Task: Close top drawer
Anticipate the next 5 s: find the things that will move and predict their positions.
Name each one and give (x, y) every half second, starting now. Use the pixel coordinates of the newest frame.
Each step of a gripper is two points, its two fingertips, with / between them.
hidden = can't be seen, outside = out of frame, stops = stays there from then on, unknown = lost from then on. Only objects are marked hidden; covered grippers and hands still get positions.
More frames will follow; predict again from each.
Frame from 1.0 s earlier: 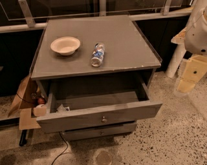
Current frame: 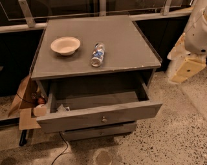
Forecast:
robot gripper with yellow fingers: (172, 82)/(168, 57) (168, 79)/(166, 72) (161, 95)/(160, 92) (151, 110)/(151, 108) (144, 116)/(144, 113) (145, 120)/(145, 117) (140, 124)/(140, 122) (134, 126)/(135, 123) (130, 124)/(131, 121) (131, 124)/(131, 121) (131, 121)/(132, 118)

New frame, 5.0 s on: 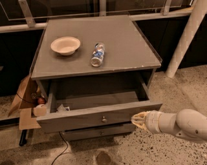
gray wooden drawer: (100, 104) (99, 102) (99, 100) (99, 98) (98, 96) (98, 94) (98, 93) (98, 92) (97, 91) stops
robot gripper with yellow fingers: (131, 121)/(132, 118) (130, 119)/(131, 116) (129, 116)/(129, 113) (128, 113)/(128, 110) (125, 109)/(125, 107) (124, 106)/(125, 103) (124, 104)/(124, 102) (124, 103)/(124, 101) (123, 102)/(124, 99) stops

